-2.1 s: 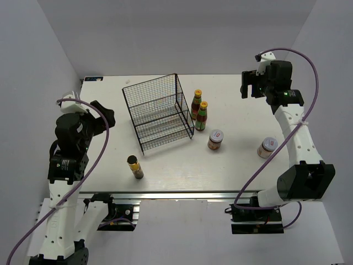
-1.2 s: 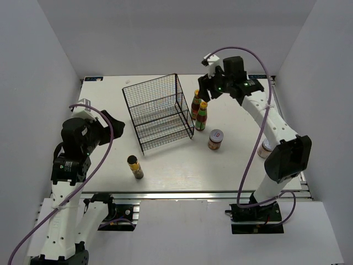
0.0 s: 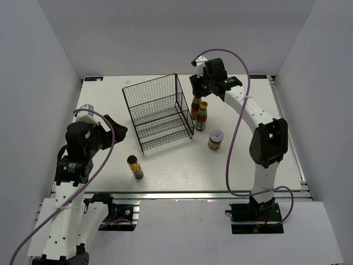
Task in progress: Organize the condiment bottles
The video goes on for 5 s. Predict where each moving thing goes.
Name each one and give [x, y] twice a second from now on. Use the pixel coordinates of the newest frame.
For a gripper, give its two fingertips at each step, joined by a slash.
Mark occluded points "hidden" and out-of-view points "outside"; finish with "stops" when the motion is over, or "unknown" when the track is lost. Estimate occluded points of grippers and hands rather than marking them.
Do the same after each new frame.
red-labeled sauce bottle: [196, 105] [197, 102] [198, 95] [196, 76] [185, 67] [174, 70] [167, 73] [166, 83] [167, 99] stops
robot's left gripper: [111, 134]/[126, 128] [111, 133]/[126, 127] [112, 132]/[127, 125] [113, 131]/[128, 125] [113, 131]/[128, 125] [113, 131]/[128, 125] [112, 131]/[127, 125] [112, 131]/[127, 125] [111, 132]/[126, 126] [111, 133]/[126, 127] [118, 127]/[131, 122]
robot's right gripper: [194, 93]/[202, 89] [194, 95]/[200, 92] [195, 85]/[200, 81] [194, 62]/[200, 59] [180, 52]/[186, 48] [165, 52]/[171, 47] [160, 55]/[166, 51] [160, 71]/[165, 67] [163, 87]/[168, 83] [160, 88]/[168, 83] [158, 84]/[169, 76]

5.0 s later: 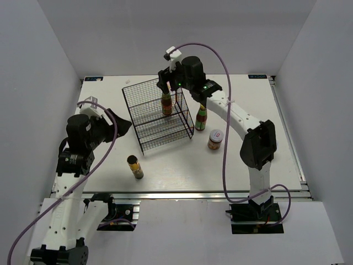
green-labeled sauce bottle: [201, 116] [201, 116] [201, 116] [201, 116] [201, 116] [201, 116] [202, 115] [202, 114] [188, 103] [164, 90] [143, 79]
robot's left gripper: [118, 127]/[131, 122] [152, 102]/[160, 101] [189, 98]/[206, 101] [194, 101]/[209, 106] [199, 103]/[212, 108] [202, 102]/[211, 105] [202, 104]/[209, 107] [202, 103]/[209, 106] [203, 83]/[211, 86] [171, 51]/[181, 52] [133, 56]/[142, 55]
robot's right gripper: [158, 84]/[169, 76] [214, 62]/[218, 59] [229, 87]/[240, 83] [233, 87]/[244, 85] [233, 90]/[243, 88] [233, 90]/[243, 88] [233, 90]/[243, 88] [233, 91]/[243, 89] [233, 91]/[242, 89] [234, 91]/[241, 89] [236, 92]/[237, 92]

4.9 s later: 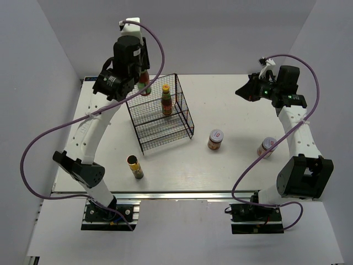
green-labeled sauce bottle: [143, 78] [143, 84] [142, 90] [147, 104] [148, 106] stops
robot's left gripper: [135, 55]/[145, 54] [135, 62]/[143, 61] [135, 70]/[143, 70] [141, 92]/[148, 91] [141, 93]/[149, 93] [139, 92]/[152, 91] [135, 84]/[152, 83] [126, 84]/[133, 83] [113, 122]/[129, 118] [115, 130]/[130, 125] [115, 133]/[131, 128]
robot's right gripper: [236, 92]/[237, 92] [236, 92]/[237, 92] [236, 92]/[237, 92] [236, 92]/[237, 92] [234, 93]/[239, 92] [233, 95]/[239, 94] [228, 100]/[239, 95] [212, 134]/[222, 124] [214, 139]/[224, 129] [213, 140]/[221, 132] [215, 148]/[220, 138]

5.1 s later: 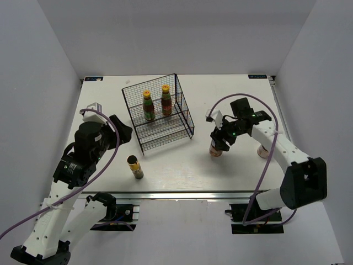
white-lidded dark sauce jar: [217, 146] [197, 133] [174, 124] [175, 124] [179, 129] stops
white-lidded jar with pale label: [268, 147] hidden hidden hidden hidden hidden hidden [268, 147] [268, 147] [268, 147] [252, 146]
robot's right gripper: [215, 148]/[219, 138] [185, 137]/[188, 125] [168, 124]/[175, 115] [170, 122]/[179, 114] [175, 128]/[184, 120] [174, 129]/[183, 121] [172, 123]/[184, 112] [229, 105]/[244, 101] [262, 134]/[281, 135] [259, 144]/[276, 145] [261, 145]/[274, 146]

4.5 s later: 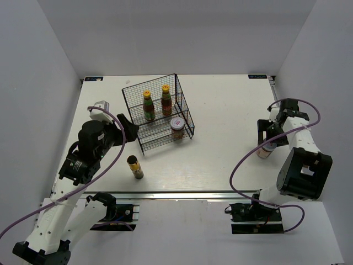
white-lidded jar with pale label: [268, 147] [251, 145] [231, 143] [196, 143] [170, 138] [161, 129] [160, 127] [162, 131] stops
robot's left gripper: [120, 129]/[137, 126] [120, 129]/[137, 126] [121, 129]/[139, 126] [117, 129]/[134, 125] [110, 132]/[128, 128] [107, 135]/[124, 129] [107, 136]/[124, 130] [108, 138]/[124, 132] [108, 137]/[125, 132] [112, 139]/[128, 134] [122, 147]/[136, 142]
robot's right gripper: [259, 145]/[276, 146] [261, 145]/[274, 146] [227, 142]/[237, 137] [192, 144]/[198, 134] [163, 136]/[168, 125] [155, 127]/[161, 117] [155, 128]/[162, 118] [156, 130]/[164, 121] [157, 134]/[164, 125] [157, 134]/[165, 124] [162, 120]/[171, 106]

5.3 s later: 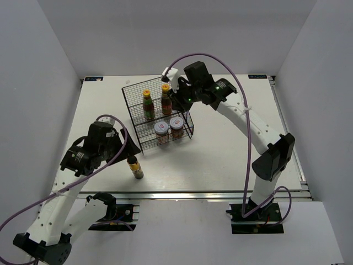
black-capped yellow spice bottle: [135, 167] [135, 167] [135, 167] [135, 167] [134, 167] [138, 157] [146, 139] [152, 118] [149, 105] [147, 105] [147, 110]
robot's left gripper: [124, 157]/[139, 150] [124, 163]/[140, 156] [125, 163]/[141, 158] [126, 165]/[140, 161] [129, 161]/[139, 159] [130, 154]/[140, 152] [138, 133]/[148, 131] [146, 109]/[156, 107] [139, 90]/[149, 87] [140, 95]/[149, 93] [141, 99]/[150, 97]
robot's right gripper: [172, 108]/[174, 105] [171, 112]/[176, 104] [171, 112]/[177, 104] [171, 113]/[176, 104] [172, 113]/[177, 105] [172, 113]/[177, 104] [178, 111]/[184, 104] [183, 109]/[189, 102] stops

